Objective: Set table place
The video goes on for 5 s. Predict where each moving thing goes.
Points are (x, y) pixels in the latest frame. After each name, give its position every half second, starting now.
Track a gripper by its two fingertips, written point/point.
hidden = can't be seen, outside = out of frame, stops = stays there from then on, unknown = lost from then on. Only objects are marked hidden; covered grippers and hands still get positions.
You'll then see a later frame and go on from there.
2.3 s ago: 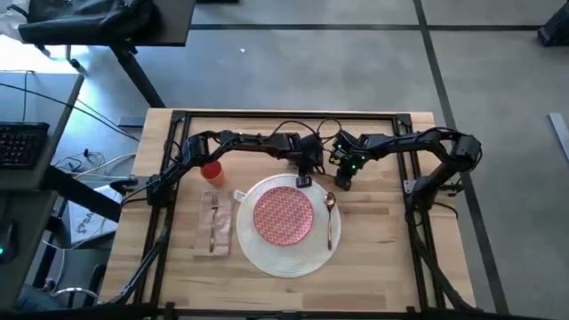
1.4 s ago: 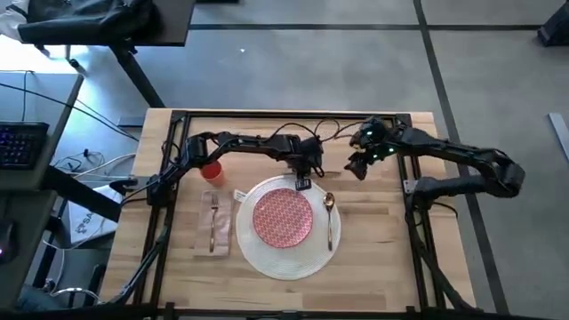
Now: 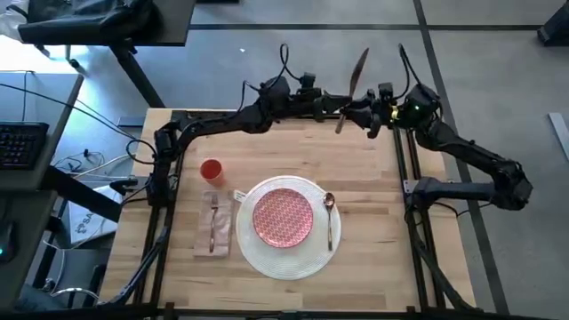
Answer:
copper table knife: (352, 91) (351, 88) (346, 132) (353, 191) (347, 204) (340, 218) (340, 225) (343, 228) (345, 227) stops
left gripper: (352, 100)/(351, 97) (352, 99)/(351, 95) (332, 90)/(330, 84) (295, 105)/(293, 96) (293, 110)/(290, 102) (291, 116)/(288, 109) stops
right gripper: (340, 112)/(347, 105) (340, 112)/(340, 109) (344, 155)/(345, 152) (350, 212)/(350, 209) (344, 223)/(344, 220) (337, 234)/(337, 231) (335, 241)/(335, 238) (336, 244)/(336, 242) (337, 242)/(337, 239) stops

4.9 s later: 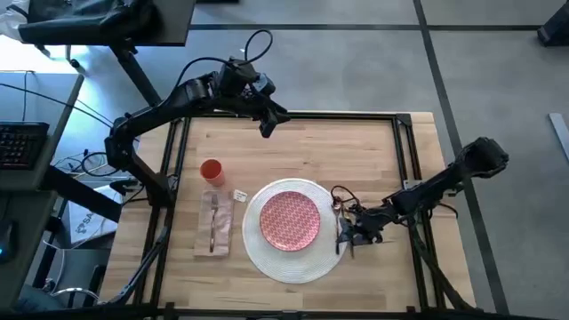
left gripper: (291, 118)/(287, 111) (291, 118)/(287, 111) (270, 103)/(266, 95) (266, 98)/(261, 91) (266, 98)/(261, 91) (263, 98)/(258, 91) (260, 99)/(255, 92) (231, 114)/(229, 106) (232, 143)/(231, 136) (224, 159)/(224, 152) (215, 158)/(214, 152)
right gripper: (337, 242)/(340, 236) (349, 251)/(337, 245) (363, 228)/(351, 223) (360, 218)/(356, 214) (350, 215)/(348, 212) (348, 210)/(346, 206) (346, 204)/(344, 200) (373, 170)/(373, 167) stops

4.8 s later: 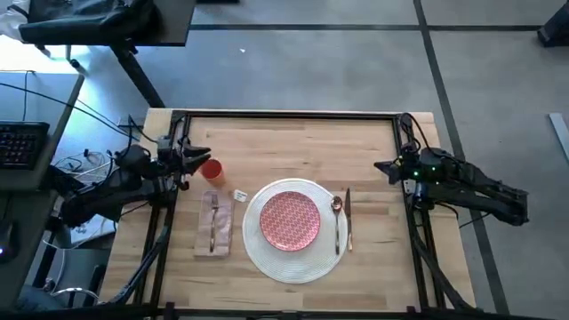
left gripper: (212, 156)/(211, 149) (220, 161)/(219, 156) (223, 160)/(222, 157) (224, 160)/(223, 157) (224, 160)/(223, 157) (224, 160)/(223, 157) (224, 160)/(223, 157) (224, 160)/(223, 157) (224, 168)/(223, 166) (224, 179)/(224, 176) (224, 185)/(224, 182)
right gripper: (373, 165)/(373, 163) (375, 167)/(375, 164) (373, 161)/(374, 159) (371, 152)/(372, 150) (368, 159)/(368, 156) (363, 176)/(363, 173) (358, 181)/(358, 178) stops

